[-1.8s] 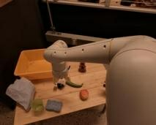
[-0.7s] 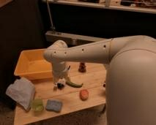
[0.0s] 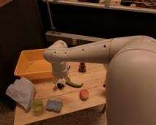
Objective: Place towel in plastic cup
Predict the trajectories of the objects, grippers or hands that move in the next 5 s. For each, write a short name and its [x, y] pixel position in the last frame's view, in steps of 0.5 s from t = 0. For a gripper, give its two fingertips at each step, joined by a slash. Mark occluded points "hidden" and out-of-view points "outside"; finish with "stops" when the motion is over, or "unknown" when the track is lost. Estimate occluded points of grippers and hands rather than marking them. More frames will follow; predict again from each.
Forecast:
grey-blue towel: [21, 93] [21, 93] [21, 93] [21, 93] [21, 93] [21, 93] [21, 94] [22, 94] [22, 90] [24, 82] [26, 80]
robot's right gripper: [56, 80]/[71, 79] [50, 80]/[66, 78] [27, 82]/[45, 78] [20, 82]/[37, 75] [18, 88]/[33, 80] [17, 94]/[32, 85] [15, 97]/[30, 88] [21, 95]/[27, 91] [23, 88]/[24, 87] [27, 79]/[28, 78] [30, 78]/[31, 78]

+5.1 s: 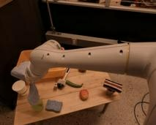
grey-blue towel: [27, 80] [32, 90] [34, 92] [32, 94] [32, 96] [33, 99] [35, 101] [35, 101] [35, 100] [36, 101] [36, 102]
robot's right gripper: [30, 79]/[32, 79] [34, 89]/[36, 88] [36, 92]/[37, 91] [31, 94]/[32, 93] [30, 96]/[31, 95] [33, 100]/[34, 99] [35, 104]/[37, 103] [33, 105]/[40, 101] [28, 107]/[44, 96] [26, 105]/[43, 94] [26, 103]/[42, 92]

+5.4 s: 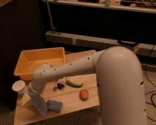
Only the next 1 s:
robot's right gripper: [22, 103]/[38, 91] [16, 107]/[33, 93] [21, 104]/[40, 90]

